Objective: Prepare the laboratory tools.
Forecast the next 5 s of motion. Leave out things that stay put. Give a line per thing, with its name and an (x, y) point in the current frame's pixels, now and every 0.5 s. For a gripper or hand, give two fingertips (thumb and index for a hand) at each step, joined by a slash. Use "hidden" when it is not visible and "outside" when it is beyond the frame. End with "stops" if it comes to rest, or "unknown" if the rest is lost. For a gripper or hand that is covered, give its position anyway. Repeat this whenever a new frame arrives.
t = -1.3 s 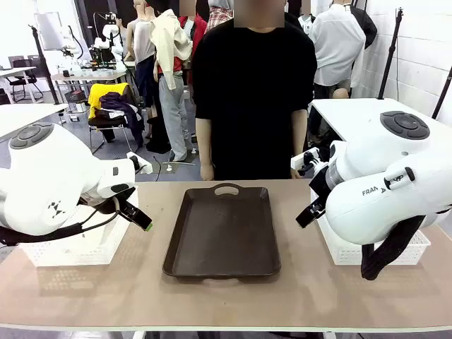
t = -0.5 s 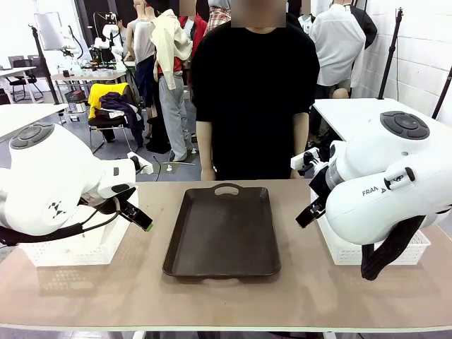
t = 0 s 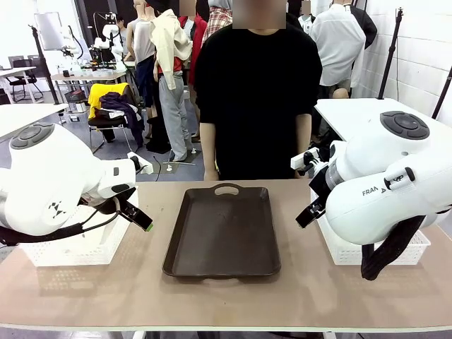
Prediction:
hand on the left: (218, 184)/(212, 191) (217, 184)/(212, 191) (217, 184)/(211, 191) (216, 184)/(211, 191) (215, 184)/(209, 191) (215, 183)/(210, 190) (216, 182)/(211, 190) (222, 182)/(216, 189) (227, 180)/(221, 189) (226, 180)/(221, 188) (223, 180)/(218, 188)
hand on the right: (295, 179)/(299, 187) (295, 179)/(299, 187) (295, 179)/(299, 187) (294, 179)/(298, 186) (292, 178)/(296, 186) (292, 178)/(296, 185) (294, 177)/(298, 185) (330, 143)/(337, 148) (332, 147)/(343, 166) (329, 150)/(343, 172) (328, 149)/(341, 171)
robot's left gripper: (149, 228)/(127, 214) (148, 225)/(126, 211) (131, 186)/(106, 182) (97, 179)/(85, 189) (86, 176)/(79, 194) (73, 167)/(75, 190) (74, 171)/(76, 194) stops
robot's right gripper: (323, 208)/(300, 225) (325, 204)/(301, 220) (342, 179)/(320, 182) (379, 179)/(368, 168) (378, 190)/(372, 173) stops

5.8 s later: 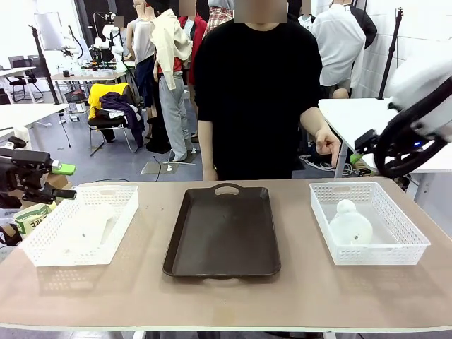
hand on the right: (321, 147)/(334, 167) (321, 147)/(332, 166) (317, 150)/(328, 167) (303, 167)/(311, 177) (294, 177)/(300, 183) stops
robot's right gripper: (381, 171)/(353, 160) (382, 199)/(350, 190) (369, 200)/(337, 192) (369, 202)/(337, 194) (366, 202)/(333, 196) (365, 209)/(333, 204) (362, 210)/(331, 204) (360, 213)/(330, 207) (354, 216)/(336, 212) stops

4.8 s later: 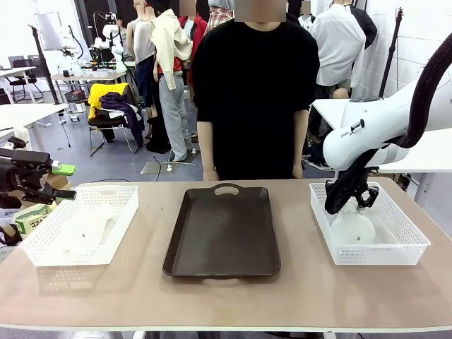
translucent plastic conical flask: (352, 225) (352, 225) (352, 225) (356, 220) (362, 213) (367, 215) (367, 208) (373, 203) (372, 202) (372, 201) (357, 187)
hand on the left: (218, 182)/(212, 189) (217, 182)/(211, 190) (217, 182)/(211, 190) (222, 180)/(217, 188) (227, 174)/(224, 180) (230, 152)/(228, 155) (223, 153)/(207, 168) (230, 165)/(215, 183) (228, 162)/(212, 180) (225, 160)/(210, 178) (222, 158)/(207, 175)
robot's right gripper: (356, 216)/(338, 212) (356, 216)/(337, 213) (356, 216)/(337, 213) (361, 207)/(342, 205) (367, 192)/(346, 190) (369, 199)/(349, 197) (366, 188)/(345, 186) (367, 179)/(345, 177) (368, 179)/(346, 177) (368, 179)/(346, 177) (343, 164)/(321, 165)

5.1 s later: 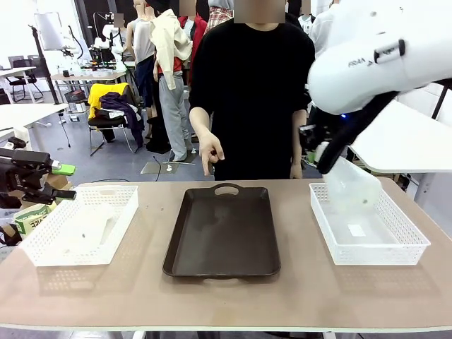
translucent plastic conical flask: (350, 181) (301, 179) (251, 178) (235, 192) (235, 193) (235, 193) (235, 193) (235, 193) (235, 193) (235, 193) (237, 186)
hand on the left: (222, 158)/(206, 175) (216, 156)/(201, 169) (210, 153)/(195, 162) (179, 144)/(162, 144) (182, 145)/(166, 146) (190, 144)/(169, 155) (194, 148)/(172, 166) (196, 157)/(178, 174) (200, 166)/(186, 179) (200, 166)/(190, 179) (196, 162)/(192, 177)
hand on the right: (290, 177)/(295, 184) (292, 177)/(296, 184) (293, 177)/(297, 184) (299, 177)/(305, 184) (301, 176)/(307, 183) (297, 176)/(302, 183) (297, 177)/(302, 184) (299, 177)/(304, 184) (300, 177)/(306, 184) (300, 177)/(306, 184) (296, 177)/(301, 184)
robot's right gripper: (330, 158)/(309, 160) (276, 150)/(258, 153) (232, 158)/(215, 162) (216, 172)/(201, 175) (217, 173)/(201, 175) (216, 173)/(200, 176) (216, 173)/(200, 176) (216, 173)/(200, 176) (216, 173)/(200, 176) (216, 173)/(200, 176) (216, 168)/(201, 171)

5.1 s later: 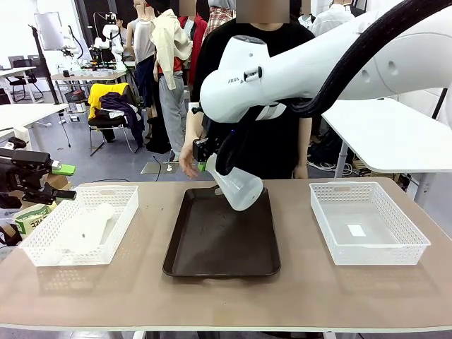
translucent plastic conical flask: (237, 184) (226, 172) (230, 173) (230, 174) (226, 174) (220, 172) (215, 169) (214, 178) (215, 187) (217, 192) (220, 194)
hand on the left: (196, 162)/(193, 177) (195, 150)/(199, 168) (193, 147)/(199, 166) (200, 162)/(203, 173) (205, 174)/(203, 181) (205, 177)/(200, 184) (201, 180)/(195, 188) (200, 181)/(194, 189) stops
hand on the right: (295, 177)/(299, 184) (295, 178)/(301, 186) (294, 178)/(299, 185) (292, 178)/(297, 185) (289, 178)/(294, 185) (285, 178)/(290, 186) (281, 179)/(285, 186) (280, 179)/(284, 186) stops
robot's right gripper: (215, 164)/(200, 168) (199, 150)/(190, 153) (203, 149)/(201, 154) (203, 151)/(202, 156) (200, 155)/(203, 161) (204, 147)/(209, 156) (206, 140)/(208, 147) (207, 148)/(210, 154) (207, 158)/(210, 163) (207, 162)/(209, 166) (207, 163)/(211, 169)

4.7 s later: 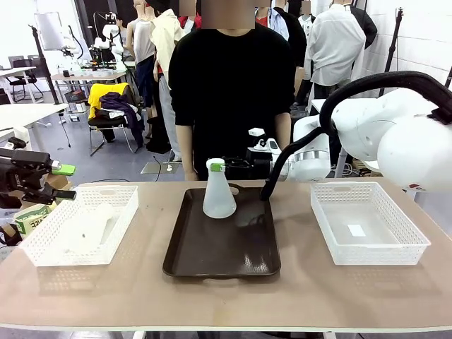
hand on the left: (197, 182)/(192, 189) (197, 182)/(192, 189) (198, 182)/(193, 190) (199, 182)/(194, 190) (200, 182)/(194, 190) (199, 182)/(194, 190) (199, 181)/(193, 189) (201, 180)/(195, 188) (195, 171)/(189, 180) (174, 161)/(164, 171) (153, 162)/(138, 174)
hand on the right: (277, 180)/(282, 187) (277, 180)/(282, 187) (278, 180)/(283, 187) (280, 180)/(284, 187) (280, 180)/(285, 187) (280, 180)/(284, 187) (278, 180)/(283, 187) (280, 179)/(286, 187) (289, 177)/(294, 185) (295, 176)/(300, 183) (297, 176)/(302, 183)
robot's right gripper: (207, 163)/(210, 167) (208, 164)/(212, 170) (210, 165)/(215, 170) (210, 167)/(214, 172) (210, 166)/(214, 172) (215, 162)/(215, 169) (247, 156)/(240, 166) (291, 164)/(277, 173) (342, 161)/(321, 167) (344, 158)/(323, 164) (344, 158)/(324, 164)

